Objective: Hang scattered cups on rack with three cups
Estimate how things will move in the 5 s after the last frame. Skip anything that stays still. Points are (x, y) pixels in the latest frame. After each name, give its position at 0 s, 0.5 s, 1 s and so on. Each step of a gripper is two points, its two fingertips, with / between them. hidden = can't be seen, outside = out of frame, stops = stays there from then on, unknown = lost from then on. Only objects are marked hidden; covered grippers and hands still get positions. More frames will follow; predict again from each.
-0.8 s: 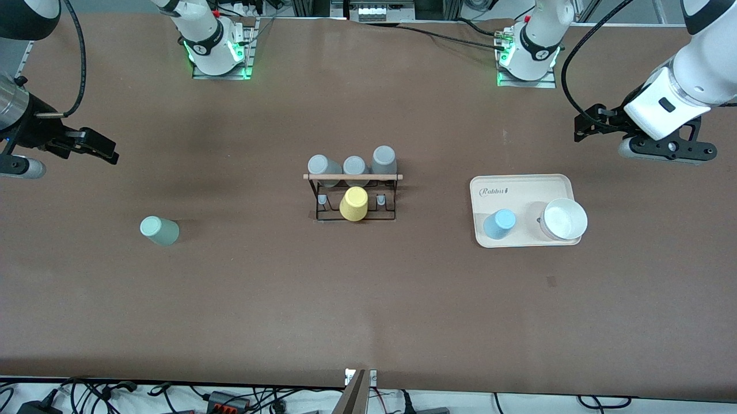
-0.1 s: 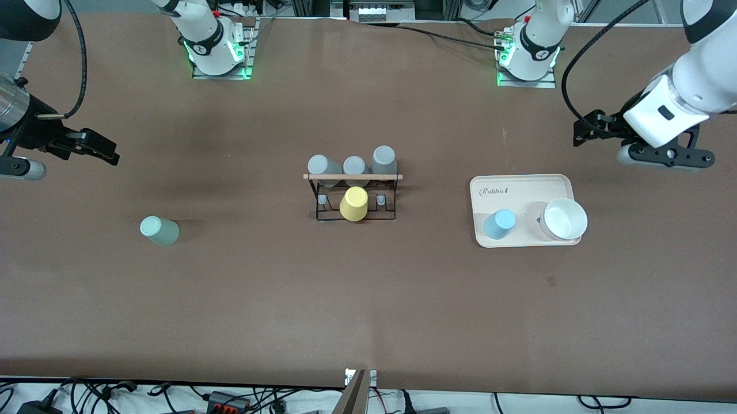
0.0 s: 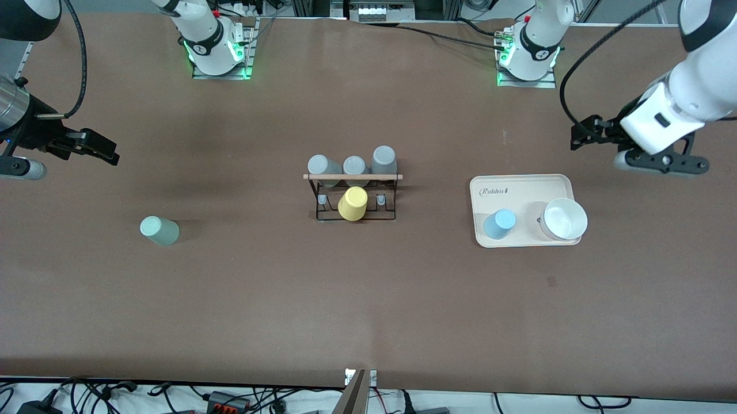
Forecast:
robot's left gripper: (571, 147)/(614, 153) (527, 200)/(562, 205) (484, 210)/(515, 215) (490, 214)/(521, 220) (491, 220)/(513, 224) (490, 222)/(510, 228) (437, 199)/(460, 208) (401, 194)/(425, 200) (381, 190)/(405, 195) (374, 189)/(397, 194) (373, 193)/(396, 197)
robot's right gripper: (71, 156)/(114, 161) (71, 156)/(114, 161) (71, 156)/(115, 161) (73, 156)/(116, 161) (73, 156)/(116, 161) (73, 154)/(117, 159) (82, 160)/(125, 165) (83, 176)/(124, 180) (112, 220)/(147, 222) (129, 234)/(162, 236) (136, 227)/(167, 229)

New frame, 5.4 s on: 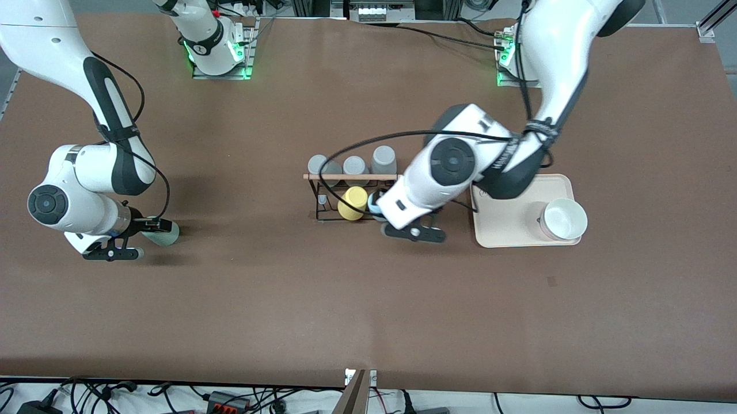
mint green cup: (159, 230) (160, 233) (211, 226) (262, 219) (313, 212) (317, 210) (321, 208) stops
robot's left gripper: (382, 204)/(416, 209) (504, 211)/(545, 206) (521, 178)/(565, 175) (524, 164)/(566, 162) (542, 152)/(587, 149) (550, 147)/(595, 147) (559, 144)/(603, 145) stops
robot's right gripper: (140, 228)/(168, 229) (143, 231)/(164, 230) (169, 226)/(192, 224) (238, 212)/(262, 214) (296, 202)/(319, 205) (304, 198)/(327, 201) (307, 201)/(329, 204) (303, 205)/(330, 208) (233, 217)/(271, 225) (87, 211)/(130, 217) (93, 167)/(137, 174)

